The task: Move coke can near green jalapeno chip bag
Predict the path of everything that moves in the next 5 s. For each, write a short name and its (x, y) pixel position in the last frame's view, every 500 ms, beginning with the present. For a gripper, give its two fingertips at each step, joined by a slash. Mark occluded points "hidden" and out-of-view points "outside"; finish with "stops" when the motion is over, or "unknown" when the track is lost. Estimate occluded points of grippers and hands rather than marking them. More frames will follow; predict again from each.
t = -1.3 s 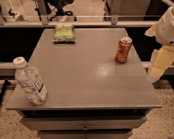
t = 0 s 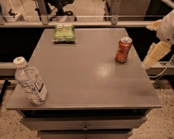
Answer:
red coke can: (124, 50) (124, 50) (124, 50) (123, 50) (122, 50) (121, 49) (123, 46) (124, 43) (117, 36) (107, 30) (100, 27)
robot gripper: (144, 67)/(147, 27) (136, 64)/(142, 29) (129, 62)/(137, 32) (122, 59)/(132, 34) (116, 57)/(125, 37) (112, 54)/(120, 38) (113, 50)/(121, 34) (114, 46)/(121, 31) (108, 39)/(114, 25) (99, 32)/(105, 19) (91, 28)/(97, 17)

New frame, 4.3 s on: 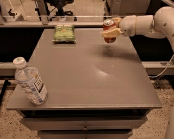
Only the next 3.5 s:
red coke can: (110, 31) (102, 28) (95, 28) (89, 30) (83, 31) (83, 31) (83, 32) (83, 32)
robot gripper: (101, 33)/(107, 20) (93, 29)/(100, 18) (87, 29)/(93, 19) (81, 30)/(87, 21) (75, 30)/(82, 22) (74, 30)/(81, 22) (74, 33)/(83, 22) (74, 36)/(85, 22)

